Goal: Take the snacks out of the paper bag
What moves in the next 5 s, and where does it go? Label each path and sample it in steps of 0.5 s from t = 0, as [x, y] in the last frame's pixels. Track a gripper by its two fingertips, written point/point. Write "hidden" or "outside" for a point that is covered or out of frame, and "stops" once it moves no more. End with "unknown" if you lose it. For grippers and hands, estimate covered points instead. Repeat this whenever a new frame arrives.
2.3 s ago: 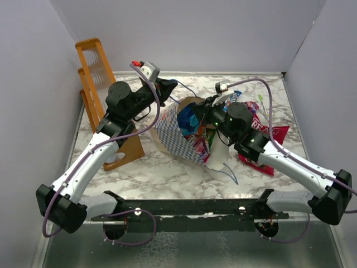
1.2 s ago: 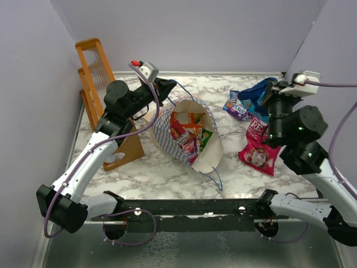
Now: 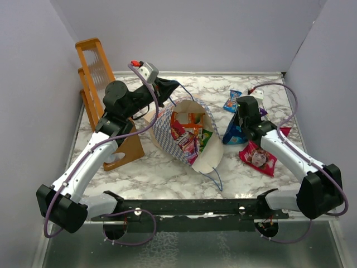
blue snack bag: [236, 128] [234, 123] stops
purple and pink candy bag: [189, 145] [188, 146] [187, 146] [187, 146] [187, 146] [188, 146] [192, 141] [197, 129] [211, 110] [229, 102] [242, 104]
robot's left gripper: [179, 82]/[179, 82] [183, 85]/[183, 85] [184, 87]/[184, 87] [185, 88]/[185, 88] stops
robot's right gripper: [237, 115]/[242, 117] [229, 111]/[240, 111] [195, 150]/[202, 146] [194, 144]/[200, 144] [194, 154]/[204, 155] [190, 153]/[196, 154] [194, 148]/[195, 148] [204, 134]/[205, 134] [214, 121]/[215, 121] [247, 102]/[248, 102] [242, 105]/[243, 105]

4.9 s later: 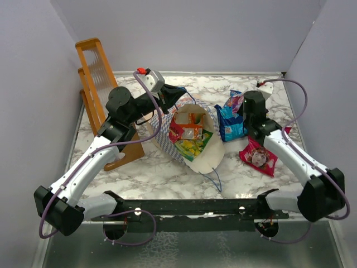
green and yellow candy bag: [193, 145] [193, 145] [193, 145] [193, 145] [193, 145] [193, 145] [194, 145] [196, 142] [195, 140] [193, 139] [189, 138]
robot's left gripper: [186, 89]/[186, 89] [187, 89]/[187, 89] [187, 89]/[187, 89] [189, 91]/[189, 91] [189, 91]/[189, 91] [190, 91]/[190, 91] [191, 92]/[191, 92] stops
robot's right gripper: [244, 103]/[245, 103] [237, 113]/[241, 114] [235, 112]/[244, 114] [221, 139]/[229, 135] [193, 146]/[202, 140] [189, 140]/[200, 138] [191, 138]/[200, 138] [191, 133]/[206, 135] [185, 128]/[188, 128] [187, 120]/[187, 120] [201, 124]/[202, 124]

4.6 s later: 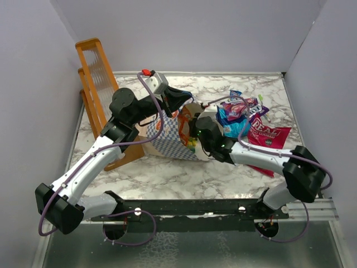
checkered paper bag: [180, 130] [181, 132] [181, 134] [182, 134] [182, 133] [182, 133] [183, 134] [187, 140] stops
orange candy bag: [187, 125] [194, 131] [198, 133] [227, 120] [237, 123] [240, 126] [236, 131] [232, 137] stops
green and yellow candy bag: [194, 138] [188, 138] [184, 138] [186, 138] [187, 137] [187, 137] [188, 138] [187, 145] stops
robot's left gripper: [192, 94]/[192, 94] [192, 94]/[192, 94] [193, 93]/[193, 93] [189, 90]/[189, 90] [190, 90]/[190, 90] [191, 91]/[191, 91] [196, 102]/[196, 102] [199, 129]/[199, 129] [197, 124]/[197, 124] [191, 116]/[191, 116] [191, 116]/[191, 116]
robot's right gripper: [189, 122]/[190, 122] [202, 125]/[203, 125] [203, 122]/[204, 122] [234, 103]/[234, 103] [247, 108]/[248, 108] [252, 111]/[253, 111] [236, 115]/[241, 116] [218, 119]/[232, 119] [211, 135]/[222, 128] [195, 176]/[197, 163] [171, 169]/[180, 162]

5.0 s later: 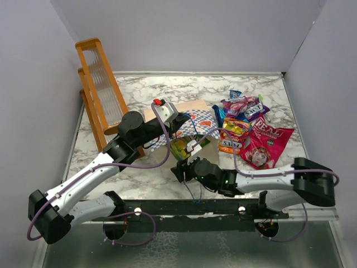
checkered paper bag: [184, 140] [184, 140] [182, 135] [178, 128] [177, 125] stops
small red snack packet: hidden hidden hidden hidden hidden [174, 136] [190, 131] [230, 121] hidden hidden hidden
green and yellow candy bag: [187, 146] [186, 144] [188, 139] [183, 129] [180, 126] [179, 128] [177, 131] [177, 131] [177, 131] [175, 128] [176, 127]
robot's left gripper: [191, 116]/[191, 116] [191, 116]/[191, 116] [192, 116]/[192, 116] [188, 111]/[188, 111] [188, 111]/[188, 111] [180, 106]/[180, 106] [179, 105]/[179, 105] [176, 104]/[176, 104] [174, 104]/[174, 104] [175, 85]/[175, 85] [174, 85]/[174, 85]
robot's right gripper: [171, 168]/[180, 162] [166, 154]/[178, 149] [164, 133]/[177, 132] [151, 129]/[161, 127] [151, 128]/[151, 128] [171, 134]/[172, 134] [195, 130]/[196, 129] [233, 123]/[234, 122] [244, 113]/[245, 113] [249, 109]/[250, 109] [249, 115]/[251, 114]

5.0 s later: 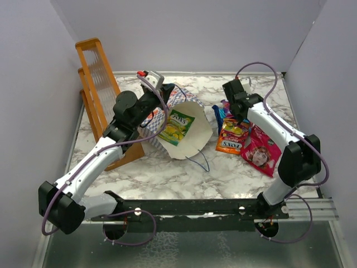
small red snack packet: hidden [232, 143] [227, 156] [225, 164] stops
green and yellow candy bag: [176, 127] [176, 127] [176, 127] [176, 127] [176, 127] [176, 127] [175, 125] [179, 126] [183, 125] [202, 117] [237, 112]
robot's left gripper: [174, 84]/[174, 84] [173, 86]/[173, 86] [174, 86]/[174, 86] [174, 87]/[174, 87] [175, 88]/[175, 88] [177, 90]/[177, 90] [177, 91]/[177, 91] [176, 89]/[176, 89] [176, 89]/[176, 89] [176, 89]/[176, 89] [186, 66]/[186, 66]
robot's right gripper: [250, 114]/[252, 114] [231, 125]/[245, 125] [207, 151]/[218, 149] [178, 153]/[189, 155] [173, 143]/[183, 148] [172, 139]/[180, 146] [170, 135]/[171, 136] [177, 128]/[177, 128] [179, 134]/[179, 134] [200, 116]/[201, 116] [236, 111]/[237, 111]

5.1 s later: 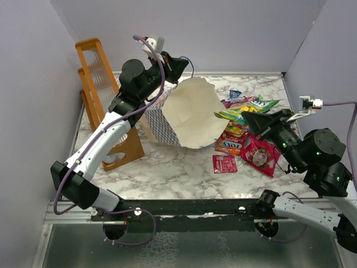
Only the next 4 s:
checkered paper bag: [181, 116] [189, 121] stops
green and yellow candy bag: [247, 112] [247, 116] [243, 112] [265, 97] [237, 149] [222, 159] [224, 172] stops
robot's left gripper: [188, 60]/[188, 60] [170, 71]/[170, 71] [143, 68]/[144, 68] [142, 65]/[150, 67] [140, 64]/[154, 69] [140, 66]/[154, 71] [141, 66]/[155, 71] [147, 68]/[166, 83] [102, 81]/[126, 93]
robot's right gripper: [242, 111]/[242, 111] [241, 115]/[241, 115] [239, 110]/[240, 110] [256, 92]/[257, 92] [235, 145]/[236, 145] [212, 153]/[214, 153] [220, 148]/[235, 152] [234, 111]/[257, 111] [275, 88]/[297, 82]

